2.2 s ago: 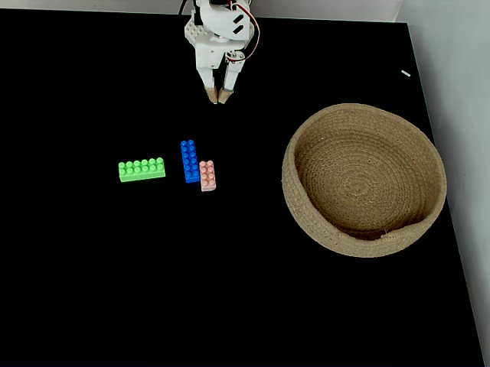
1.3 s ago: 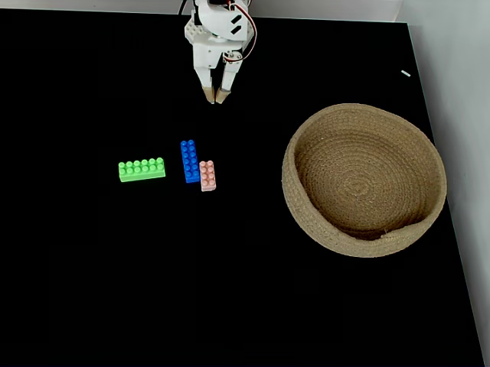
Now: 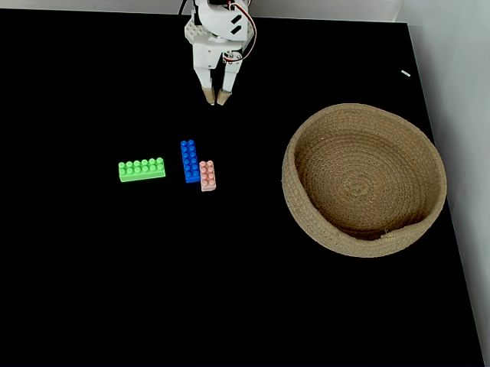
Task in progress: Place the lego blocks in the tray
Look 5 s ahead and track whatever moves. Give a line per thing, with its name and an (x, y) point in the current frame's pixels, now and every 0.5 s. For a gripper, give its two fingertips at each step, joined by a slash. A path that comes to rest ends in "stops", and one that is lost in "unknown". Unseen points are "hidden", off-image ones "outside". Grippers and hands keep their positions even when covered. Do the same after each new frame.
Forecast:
white robot gripper: (213, 105)/(220, 105) (201, 107)/(228, 106) (190, 109)/(235, 107) (175, 119)/(224, 114) (165, 135)/(215, 128) (161, 148)/(210, 143) (162, 153)/(209, 149) (165, 157)/(210, 154) (168, 160)/(210, 158) (170, 160)/(207, 159) (172, 158)/(202, 160)

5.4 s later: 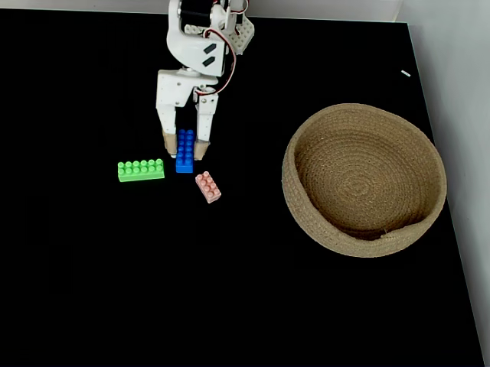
blue lego block: (185, 151) (234, 170) (284, 189) (324, 205) stops
pink lego block: (208, 187) (208, 187) (208, 187) (208, 187) (208, 187) (208, 187) (204, 189) (202, 189) (249, 188) (328, 187) (346, 181)
white robot gripper: (173, 158)/(198, 160) (178, 158)/(213, 157) (183, 158)/(229, 155) (186, 160)/(240, 155) (185, 175)/(234, 165) (187, 184)/(232, 173) (190, 191)/(220, 186) (191, 191)/(213, 192) (235, 180)/(269, 172) (308, 164)/(360, 140) (148, 145)/(205, 155)

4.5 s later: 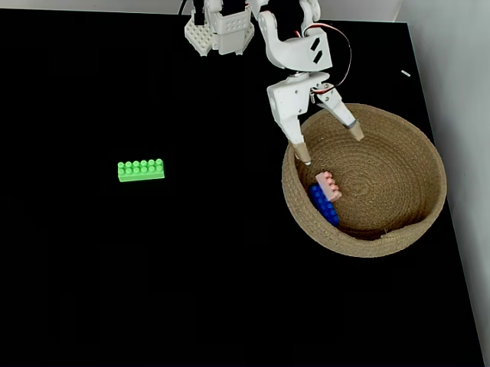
pink lego block: (328, 187) (346, 181) (346, 181) (346, 181) (346, 181) (346, 181) (346, 181) (346, 181) (346, 181) (353, 176) (353, 176)
green lego block: (141, 171) (141, 171) (141, 171) (141, 171) (141, 171) (138, 167) (154, 161) (229, 163) (337, 177) (333, 183) (333, 183)
white robot gripper: (308, 164)/(360, 140) (148, 145)/(205, 155) (104, 141)/(126, 173) (122, 150)/(138, 184) (136, 152)/(150, 187) (135, 155)/(146, 183) (154, 154)/(164, 173) (225, 153)/(251, 163) (331, 161)/(377, 148) (264, 149)/(298, 145) (219, 135)/(226, 133)

